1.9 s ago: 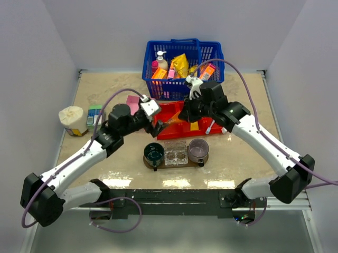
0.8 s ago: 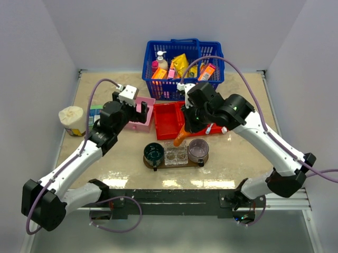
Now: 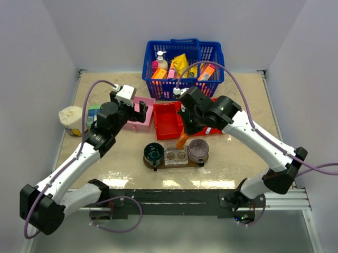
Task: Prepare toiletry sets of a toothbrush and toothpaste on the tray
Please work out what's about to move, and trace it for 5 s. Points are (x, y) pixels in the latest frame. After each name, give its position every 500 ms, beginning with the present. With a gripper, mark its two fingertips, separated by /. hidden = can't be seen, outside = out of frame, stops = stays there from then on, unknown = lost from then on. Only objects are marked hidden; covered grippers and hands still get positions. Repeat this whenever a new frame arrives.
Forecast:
orange toothpaste tube: (183, 139) (183, 140) (182, 141) (180, 143) (180, 145) stops
robot's right gripper: (186, 131)/(186, 131) (185, 132)/(185, 132) (184, 133)/(184, 133) (181, 136)/(181, 136) (181, 137)/(181, 137) (181, 139)/(181, 139) (180, 139)/(180, 139) (177, 141)/(183, 137) (174, 139)/(185, 134) (177, 133)/(189, 127) (195, 110)/(204, 108)

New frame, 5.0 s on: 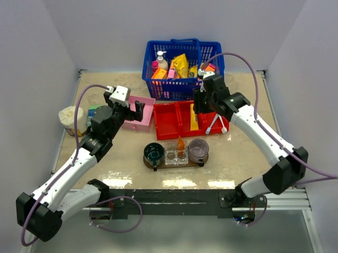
robot's left gripper: (125, 97)/(144, 103) (125, 97)/(144, 103) (126, 97)/(145, 103) (126, 97)/(145, 104) (126, 98)/(145, 104) (127, 98)/(145, 104) (127, 98)/(146, 104) (127, 98)/(146, 104) (130, 99)/(148, 106) (150, 85)/(165, 92) (157, 85)/(170, 93)
robot's right gripper: (194, 109)/(202, 107) (186, 107)/(193, 106) (188, 111)/(194, 110) (189, 110)/(196, 109) (190, 111)/(197, 109) (190, 111)/(196, 111) (191, 113)/(196, 112) (191, 112)/(195, 111) (190, 105)/(195, 104) (186, 95)/(191, 92) (177, 100)/(182, 96)

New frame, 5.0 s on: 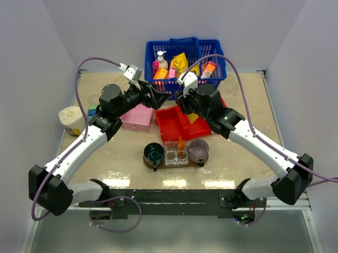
yellow toothpaste tube: (189, 112) (184, 114) (183, 116) (184, 117) (183, 117) (177, 115) (166, 106) (159, 103) (156, 101) (153, 99) (152, 98)
robot's left gripper: (157, 86)/(170, 93) (166, 92)/(176, 100) (170, 97)/(178, 102) (177, 101)/(179, 104) (177, 102)/(179, 104) (168, 102)/(171, 104) (154, 97)/(156, 97) (145, 92)/(148, 93) (139, 90)/(141, 90) stops
robot's right gripper: (177, 100)/(182, 97) (173, 106)/(178, 101) (174, 108)/(178, 103) (176, 108)/(180, 104) (176, 108)/(181, 104) (168, 110)/(179, 101) (176, 105)/(189, 97) (175, 98)/(186, 95) (168, 105)/(175, 105) (161, 106)/(165, 106) (162, 105)/(163, 105)

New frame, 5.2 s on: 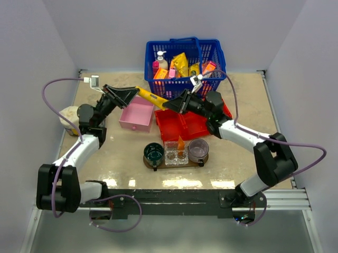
yellow toothpaste tube: (152, 98) (152, 97) (156, 97) (160, 103) (165, 109) (170, 116) (172, 126) (172, 134) (175, 139) (177, 141) (177, 142)
robot's left gripper: (137, 88)/(139, 89) (137, 87)/(138, 88) (138, 89)/(141, 90) (133, 88)/(141, 90) (123, 88)/(136, 92) (123, 90)/(136, 95) stops
robot's right gripper: (163, 104)/(163, 104) (164, 103)/(164, 103) (167, 103)/(167, 103) (173, 108)/(173, 108) (182, 104)/(182, 104) (180, 114)/(180, 114) (178, 124)/(178, 124) (178, 130)/(178, 130) (183, 135)/(183, 135) (184, 137)/(184, 137) (183, 138)/(183, 138)

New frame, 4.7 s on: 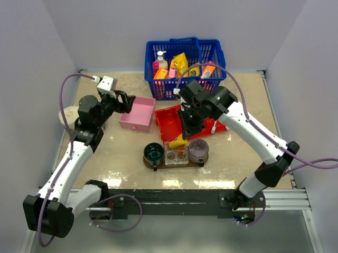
yellow toothpaste tube: (178, 142) (177, 143) (175, 143) (174, 144) (174, 145) (174, 145) (174, 148) (172, 146) stops
robot's right gripper: (184, 137)/(184, 137) (182, 138)/(182, 138) (179, 138)/(179, 138) (178, 138)/(178, 138) (178, 139)/(178, 139) (176, 140)/(176, 140) (174, 140)/(176, 139) (173, 139)/(174, 139) (171, 139)/(172, 138) (168, 138)/(175, 135) (172, 126)/(182, 122)

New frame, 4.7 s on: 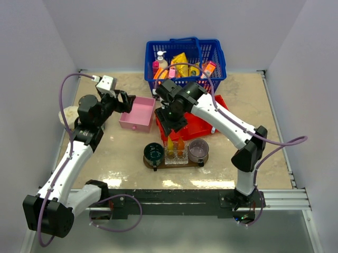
robot's left gripper: (120, 90)/(135, 95) (115, 88)/(131, 92) (114, 88)/(129, 92) (114, 89)/(129, 92) (115, 89)/(130, 92) (116, 89)/(131, 93) stops
robot's right gripper: (166, 135)/(175, 131) (187, 113)/(198, 110) (216, 101)/(227, 102) (212, 121)/(222, 122) (213, 129)/(223, 129) (211, 137)/(222, 137) (210, 126)/(219, 127) (213, 126)/(219, 127) (214, 128)/(219, 128) (214, 129)/(217, 129) (217, 131)/(220, 131)

